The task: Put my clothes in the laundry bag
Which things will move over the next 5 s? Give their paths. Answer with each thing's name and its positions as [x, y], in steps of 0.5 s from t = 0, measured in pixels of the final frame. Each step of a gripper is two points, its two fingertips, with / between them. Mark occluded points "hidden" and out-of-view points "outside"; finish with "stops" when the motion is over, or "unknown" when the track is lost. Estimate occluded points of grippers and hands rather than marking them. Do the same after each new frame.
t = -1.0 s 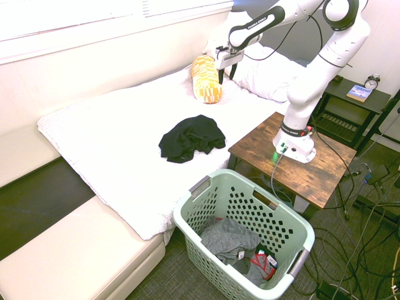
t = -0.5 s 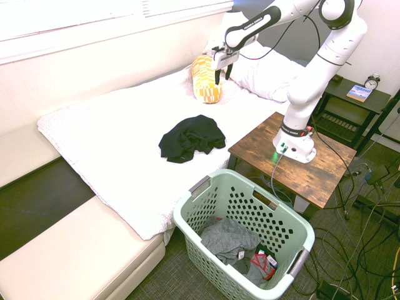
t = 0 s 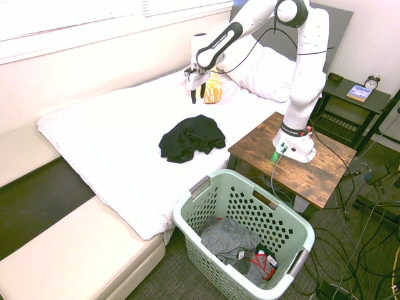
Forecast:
black garment: [191, 137] [191, 138] [191, 138] [191, 139] [191, 139] [191, 139] [191, 138] [190, 138] [190, 140] [189, 144] [217, 173]
robot gripper: [194, 103]/[202, 98] [190, 125]/[197, 119] [191, 144]/[198, 137] [193, 146]/[198, 140] [194, 144]/[197, 141] [194, 140]/[195, 138] [193, 135]/[194, 133] [192, 130]/[193, 129] [193, 123]/[194, 122] [196, 115]/[197, 113] [235, 143]/[234, 139]

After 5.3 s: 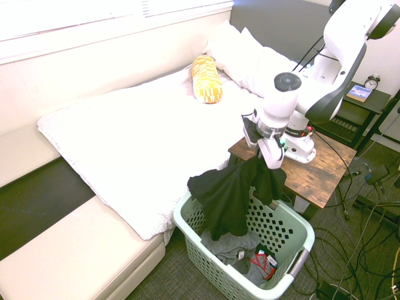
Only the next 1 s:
black garment: [235, 193] [239, 217] [244, 241]
robot gripper: [261, 162]/[258, 157] [247, 156]/[246, 149] [234, 150]/[234, 140]

